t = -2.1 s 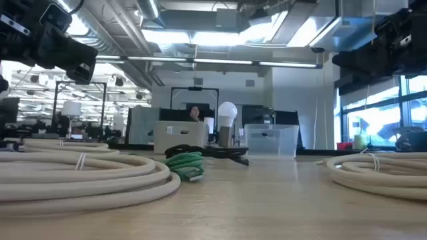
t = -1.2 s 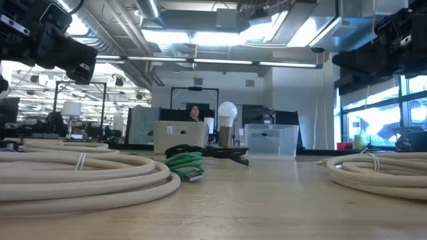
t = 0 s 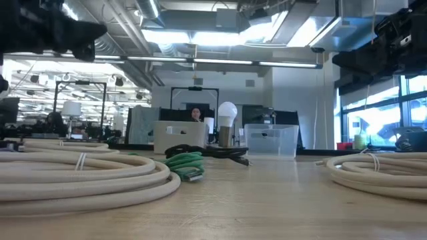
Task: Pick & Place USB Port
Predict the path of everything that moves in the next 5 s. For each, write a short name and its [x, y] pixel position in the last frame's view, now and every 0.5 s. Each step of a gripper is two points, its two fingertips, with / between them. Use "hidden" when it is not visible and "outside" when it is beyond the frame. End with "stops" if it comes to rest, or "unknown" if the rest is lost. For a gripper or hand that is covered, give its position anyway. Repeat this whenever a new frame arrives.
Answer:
robot's left gripper: [105, 27]/[104, 26] [113, 22]/[113, 22] [114, 27]/[114, 27] [115, 42]/[115, 41] [115, 45]/[115, 45] [116, 52]/[116, 51] stops
robot's right gripper: [334, 59]/[333, 61] [335, 36]/[334, 38] outside [362, 113]/[363, 113] [421, 108]/[424, 108] outside outside outside outside [420, 166]/[421, 166] [327, 84]/[327, 84]

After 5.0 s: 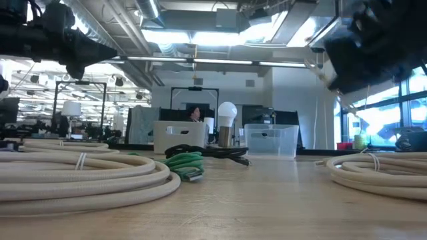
white USB cable: [336, 92] [299, 60] [280, 71] [261, 81] [261, 107] [264, 126] [266, 129] [266, 134] [267, 144] [268, 150] [268, 152]
robot's left gripper: [116, 54]/[116, 54] [116, 49]/[116, 49] [116, 41]/[115, 41] [115, 45]/[115, 45] [115, 45]/[115, 45] [115, 45]/[115, 45] [115, 45]/[115, 45] [115, 41]/[115, 41] stops
robot's right gripper: [327, 84]/[327, 84] [300, 63]/[300, 63] [273, 90]/[273, 90] [257, 85]/[257, 85] [259, 104]/[259, 104] [263, 127]/[263, 127] [266, 129]/[266, 129] [264, 121]/[264, 121] [265, 141]/[265, 141] [263, 143]/[264, 143] [258, 140]/[265, 140]

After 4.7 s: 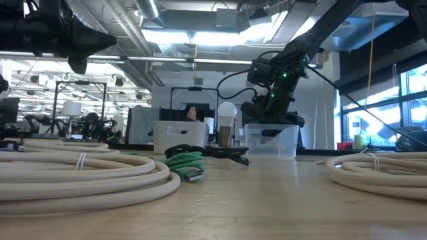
red USB cable: hidden hidden hidden hidden hidden hidden [384, 155] [340, 133] [296, 111] [261, 97] [264, 112]
robot's right gripper: [262, 143]/[265, 143] [259, 122]/[265, 122] [298, 67]/[300, 71] [376, 88]/[380, 91] [391, 145]/[400, 149] [396, 167]/[407, 168] [383, 158]/[384, 158] [300, 41]/[301, 41] [258, 58]/[258, 59] [255, 107]/[256, 107] [257, 121]/[258, 122]

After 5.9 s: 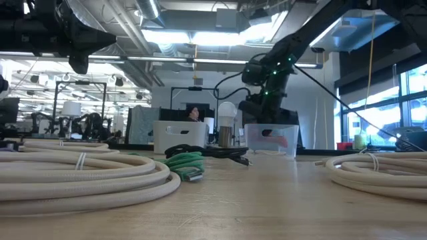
red USB cable: [268, 139] [268, 142] [268, 144] [268, 146] stops
robot's left gripper: [115, 40]/[115, 40] [115, 40]/[115, 40] [115, 40]/[115, 39] [115, 40]/[115, 39] [115, 40]/[115, 40] [115, 43]/[114, 43] [73, 44]/[73, 44] [51, 38]/[51, 38] outside outside outside
robot's right gripper: [261, 139]/[261, 139] [259, 140]/[260, 140] [260, 146]/[261, 146] [256, 146]/[265, 146] [257, 125]/[265, 126] [271, 58]/[276, 63] [298, 19]/[299, 26] [317, 37]/[320, 37] [313, 34]/[317, 33] [316, 36]/[319, 34] [317, 37]/[319, 35]

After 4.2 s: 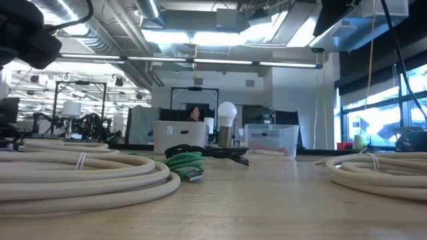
purple USB cable: [3, 153] [3, 153] [3, 153] hidden hidden hidden hidden [32, 123] [100, 77] [185, 19] [204, 8]
beige coiled cable: [70, 183] [70, 183] [70, 183] [70, 183] [70, 183] [70, 183] [74, 182] [83, 179] stops
green cable: [177, 166] [177, 166] [177, 166] [177, 166] [177, 166] [177, 166] [180, 166] [188, 165] stops
robot's left gripper: outside outside outside outside [6, 129]/outside [3, 135]/outside outside outside [164, 14]/[164, 14] outside outside
robot's right gripper: [316, 36]/[318, 34] [316, 36]/[319, 34] [317, 36]/[319, 35] [316, 36]/[319, 35] [315, 36]/[317, 34] [315, 36]/[319, 36] [314, 36]/[318, 36] [313, 35]/[317, 35] [302, 29]/[306, 30] outside outside

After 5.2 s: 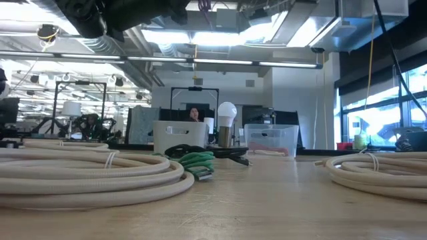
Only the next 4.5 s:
purple USB cable: [205, 8] [205, 8] [205, 8] [250, 15] [262, 59] [262, 103] [267, 129] [269, 133] [272, 142] [275, 144]
robot's left gripper: outside outside outside [207, 3]/outside [207, 14]/[205, 5] [207, 16]/[205, 8] [206, 25]/[204, 18] stops
robot's right gripper: outside outside outside [258, 19]/[258, 19] [259, 62]/[260, 62] [257, 112]/[258, 112] [260, 127]/[261, 127] [264, 130]/[265, 130] [266, 145]/[267, 146] [263, 144]/[270, 146]

